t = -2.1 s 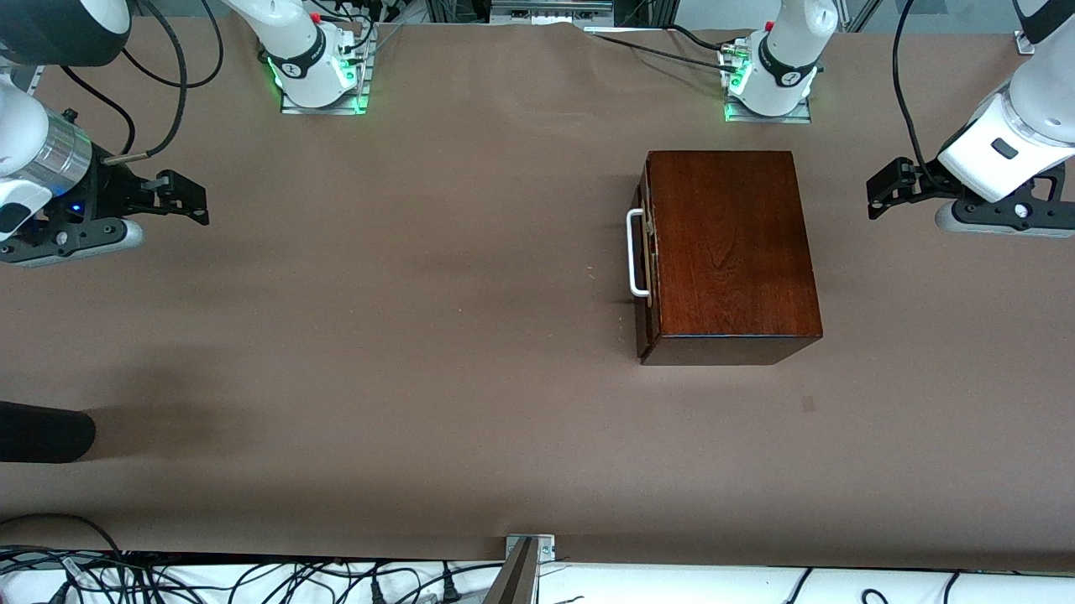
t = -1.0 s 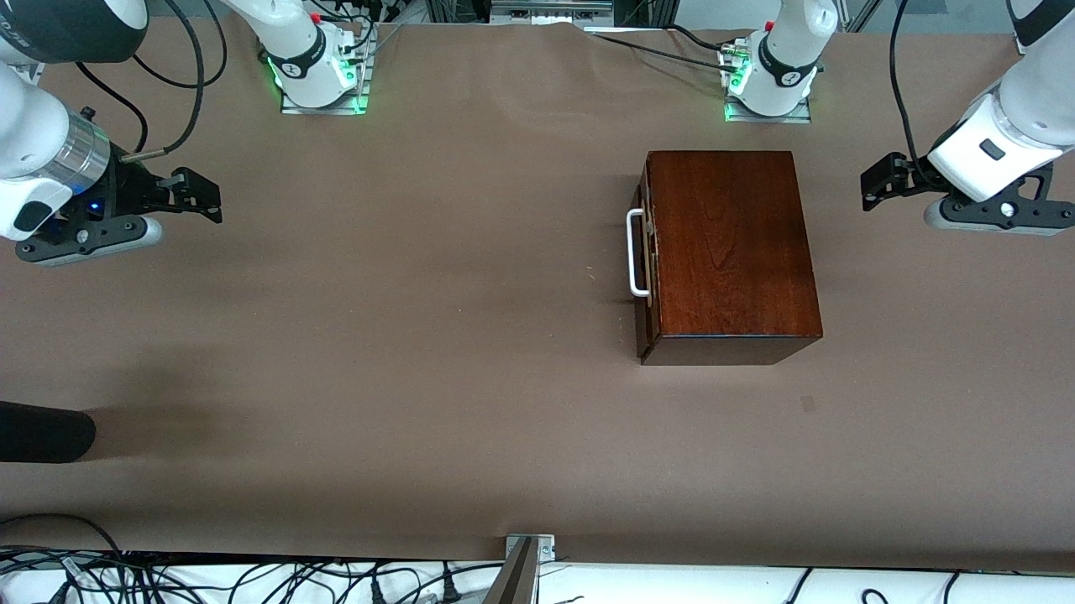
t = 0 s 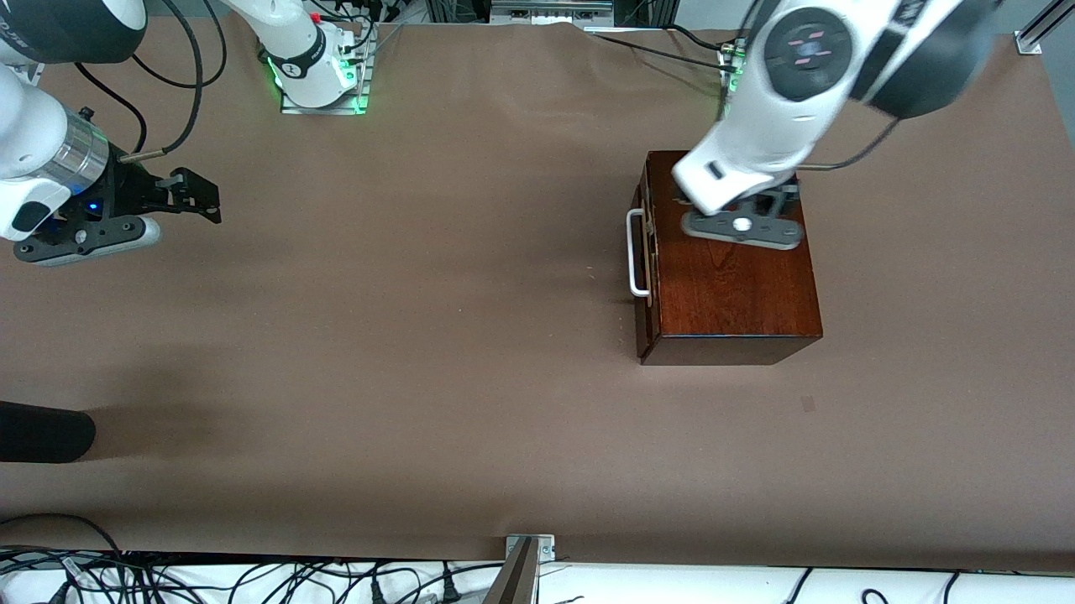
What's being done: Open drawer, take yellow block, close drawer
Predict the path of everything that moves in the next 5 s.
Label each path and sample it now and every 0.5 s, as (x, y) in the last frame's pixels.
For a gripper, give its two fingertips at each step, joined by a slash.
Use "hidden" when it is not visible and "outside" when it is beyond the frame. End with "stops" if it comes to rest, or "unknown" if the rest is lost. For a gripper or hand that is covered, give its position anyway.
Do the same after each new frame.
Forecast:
wooden drawer with white handle: (712, 253) (712, 253) (712, 253) (712, 253) (712, 253) (705, 253) (692, 253) (675, 253) (661, 253) stops
robot's left gripper: (695, 204)/(757, 213) (597, 220)/(652, 223) (594, 232)/(643, 235) (595, 240)/(642, 242) (595, 249)/(641, 251) (583, 253)/(628, 253) (563, 256)/(608, 254) (550, 257)/(596, 254) (533, 253)/(579, 251) (532, 252)/(578, 250) (523, 251)/(569, 248)

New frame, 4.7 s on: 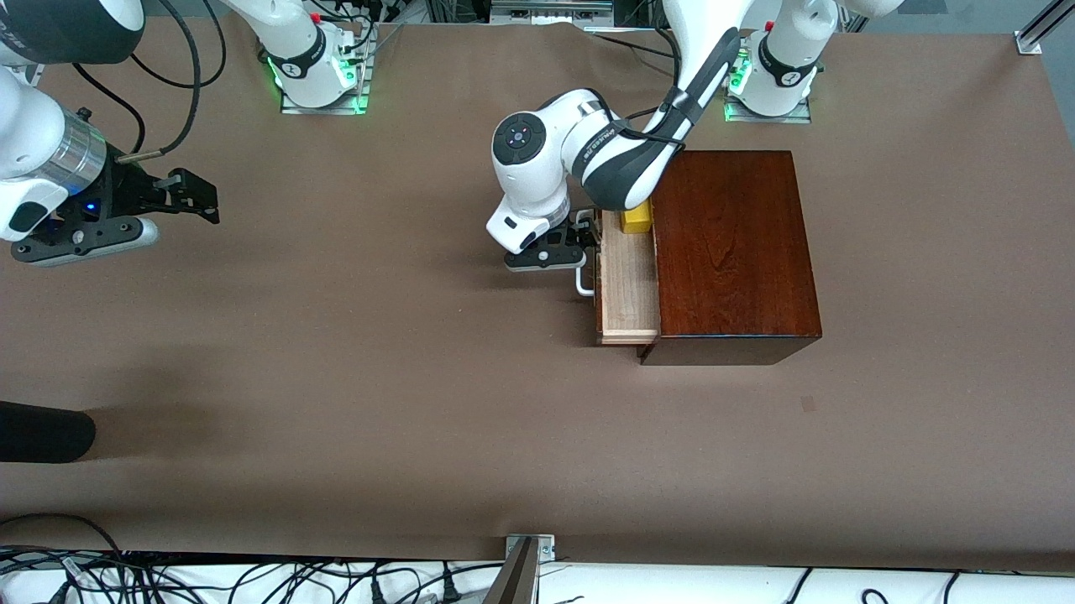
robot's left gripper: (532, 252)/(578, 249) (513, 248)/(561, 246) (547, 249)/(598, 247) (679, 249)/(743, 250) (834, 249)/(905, 250) (884, 243)/(954, 241) (877, 232)/(946, 230) (876, 231)/(946, 230) (875, 231)/(945, 230) (866, 229)/(936, 229) (866, 229)/(936, 229)
robot's right gripper: (148, 232)/(214, 218) (148, 232)/(213, 218) (148, 232)/(213, 218) (148, 232)/(213, 219) (169, 232)/(233, 216) (251, 234)/(307, 203) (451, 186)/(484, 142) (577, 190)/(592, 145) (622, 215)/(628, 174) (621, 220)/(623, 180) (622, 226)/(623, 187)

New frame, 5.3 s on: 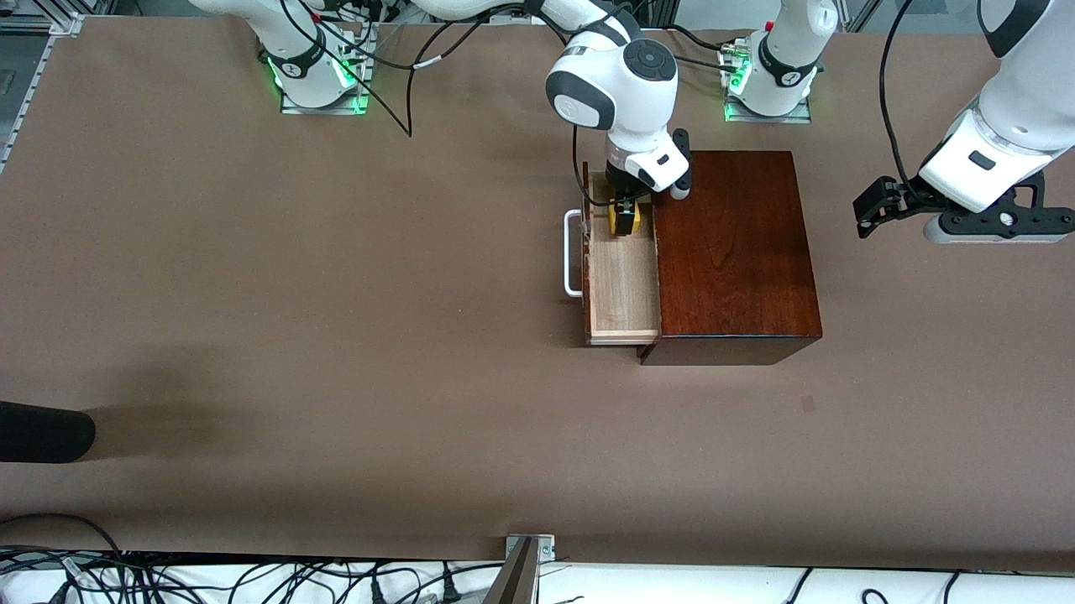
wooden drawer with white handle: (648, 253) (648, 253) (648, 253) (648, 253) (648, 253) (648, 253) (648, 253) (651, 253) (659, 253) (693, 253) (710, 253)
yellow block: (625, 215) (623, 205) (594, 209) (487, 253) (395, 289) (353, 296) (311, 303) (291, 309) (299, 314) stops
robot's left gripper: (865, 229)/(935, 229) (864, 229)/(934, 229) (857, 226)/(927, 226) (815, 197)/(882, 214) (746, 165)/(788, 212) (611, 147)/(633, 199) (542, 180)/(549, 231) (536, 199)/(533, 245) (576, 217)/(572, 262) (607, 217)/(606, 263) (626, 220)/(628, 267)
robot's right gripper: (621, 231)/(621, 193) (619, 229)/(620, 206) (614, 201)/(616, 176) (511, 230)/(527, 200) (354, 305)/(382, 279) (269, 321)/(299, 306) (266, 312)/(292, 305) (281, 313)/(306, 309) (289, 316)/(314, 314) (261, 319)/(306, 313) (192, 274)/(248, 265)

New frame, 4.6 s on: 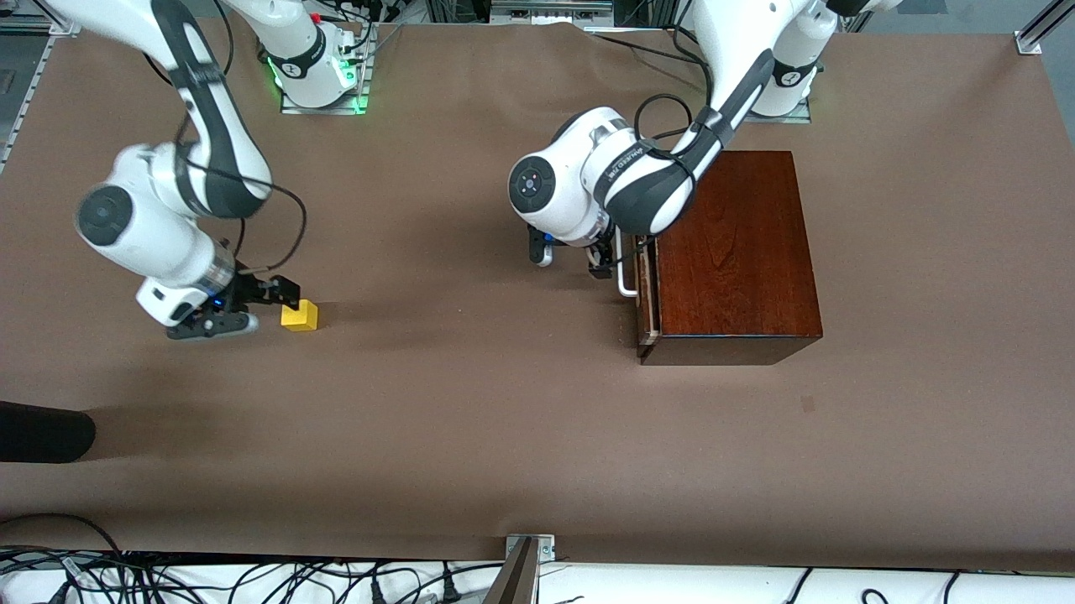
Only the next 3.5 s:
robot's left gripper: (615, 219)/(616, 265) (626, 220)/(628, 267) (616, 221)/(620, 271) (701, 240)/(729, 294) (807, 240)/(873, 272) (865, 208)/(938, 224) stops
robot's right gripper: (246, 311)/(293, 304) (177, 259)/(235, 249) (126, 229)/(192, 218) (119, 235)/(186, 224) stops

